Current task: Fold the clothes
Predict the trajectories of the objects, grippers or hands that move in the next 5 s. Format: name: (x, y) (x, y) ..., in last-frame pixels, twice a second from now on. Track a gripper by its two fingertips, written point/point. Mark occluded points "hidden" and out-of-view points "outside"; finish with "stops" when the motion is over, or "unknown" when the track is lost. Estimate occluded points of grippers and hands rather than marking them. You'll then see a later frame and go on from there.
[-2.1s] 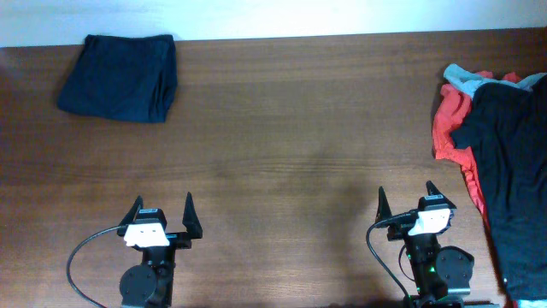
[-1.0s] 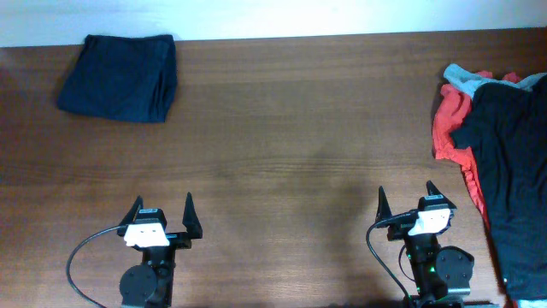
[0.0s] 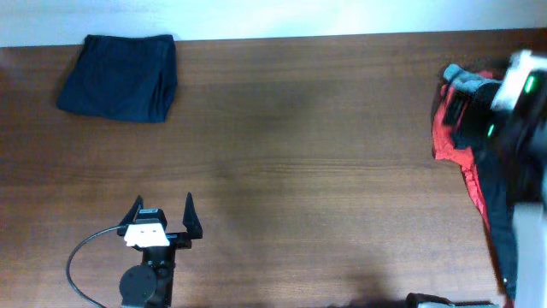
dark T-shirt: (515, 175) (515, 175) (515, 175) (515, 175) (515, 175) (488, 163) (455, 147) (330, 144) (292, 151) stops
robot's right gripper: (458, 89)/(514, 99) (483, 101)/(509, 112) (462, 116)/(481, 125) (461, 124)/(478, 132) (461, 130)/(471, 135) (477, 113)/(478, 113) (410, 73)/(410, 73) (223, 132)/(223, 132) (189, 160)/(218, 137) (305, 139)/(306, 138) (342, 152)/(342, 152)

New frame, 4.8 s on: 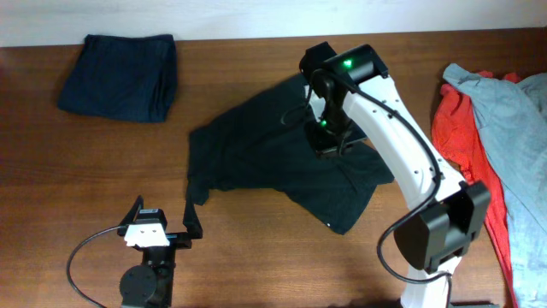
dark T-shirt: (292, 151) (292, 151) (292, 151) (292, 151) (295, 156) (295, 156) (295, 156) (295, 158) (298, 163) stops
robot's right gripper: (329, 155)/(329, 155) (351, 176)/(351, 176) (342, 210)/(342, 210) (340, 214)/(340, 214) (376, 246)/(376, 246) (363, 219)/(363, 220) (336, 204)/(336, 204) (334, 212)/(334, 212) (362, 243)/(363, 243) (360, 229)/(363, 230) (334, 186)/(337, 186)

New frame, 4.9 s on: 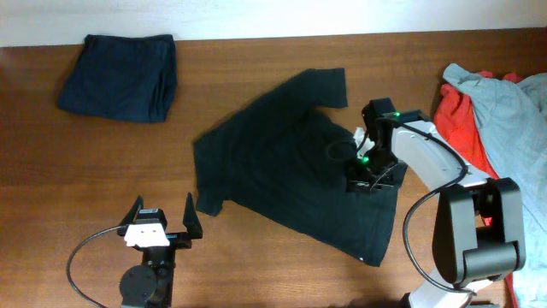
robot's left gripper: (139, 199)/(185, 194) (125, 202)/(171, 191) (103, 179)/(156, 167) (42, 151)/(88, 121) (43, 179)/(77, 144) (49, 185)/(82, 150) stops
robot's right gripper: (346, 189)/(351, 190) (271, 174)/(273, 172) (231, 177)/(233, 175) (222, 182)/(231, 169) (208, 213)/(214, 195) (199, 222)/(203, 204) (203, 226)/(206, 210) (202, 220)/(203, 213) (203, 217)/(203, 217) (202, 215)/(202, 215) (199, 234)/(206, 196)

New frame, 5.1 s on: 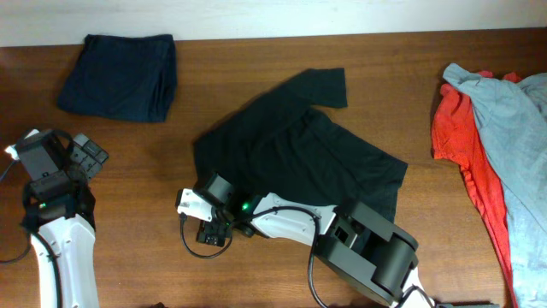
robot's right gripper: (198, 233)/(206, 195) (189, 205)/(199, 181) (202, 210)/(210, 187) (203, 211)/(210, 192) (204, 213)/(208, 199) (205, 209)/(206, 204) (205, 206)/(205, 206) (200, 196)/(200, 195) (211, 225)/(215, 202) (204, 208)/(211, 187) (206, 217)/(213, 199)

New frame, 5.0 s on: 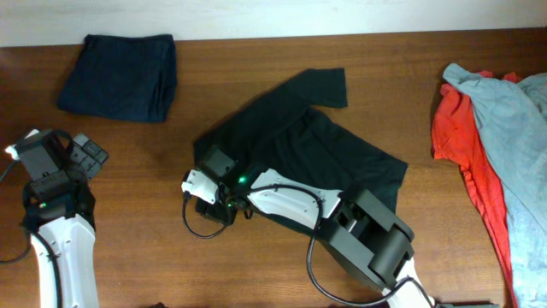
robot's left gripper: (49, 185)/(83, 150) (49, 185)/(83, 150) (49, 185)/(83, 150) (49, 185)/(83, 150) (49, 185)/(83, 150) (79, 165)/(112, 135) (190, 146)/(233, 147) (211, 164)/(238, 167) (218, 166)/(244, 170) (214, 169)/(238, 172) (214, 170)/(214, 170)
robot's right gripper: (206, 217)/(213, 199) (210, 210)/(210, 210) (205, 192)/(205, 191) (231, 162)/(232, 161) (241, 157)/(245, 152) (254, 147)/(284, 133) (307, 128)/(339, 125) (312, 119)/(345, 116) stops

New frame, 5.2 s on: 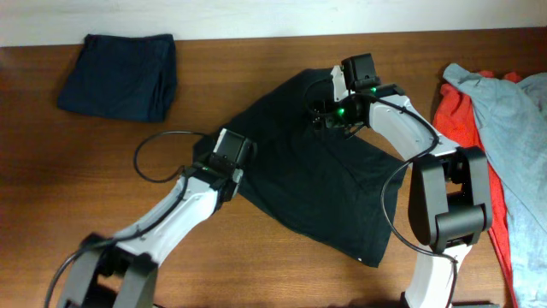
dark T-shirt: (307, 166) (305, 167) (303, 167) (302, 168) (302, 168) (294, 171) (292, 171) (292, 171) (292, 171) (286, 170) (279, 168)
robot's left gripper: (209, 171)/(209, 171) (191, 197)/(194, 199) (192, 202)/(200, 203) (201, 191)/(201, 191) (201, 200)/(201, 200) (163, 214)/(172, 212) (162, 138)/(179, 133) (222, 94)/(234, 95) (216, 115)/(228, 117) (214, 127)/(226, 129) (198, 133)/(210, 135)
robot's right gripper: (312, 117)/(345, 114) (312, 117)/(345, 114) (312, 117)/(345, 114) (312, 117)/(345, 114) (312, 117)/(345, 114) (312, 117)/(345, 114) (314, 130)/(348, 127) (366, 125)/(401, 132) (379, 126)/(414, 135) stops

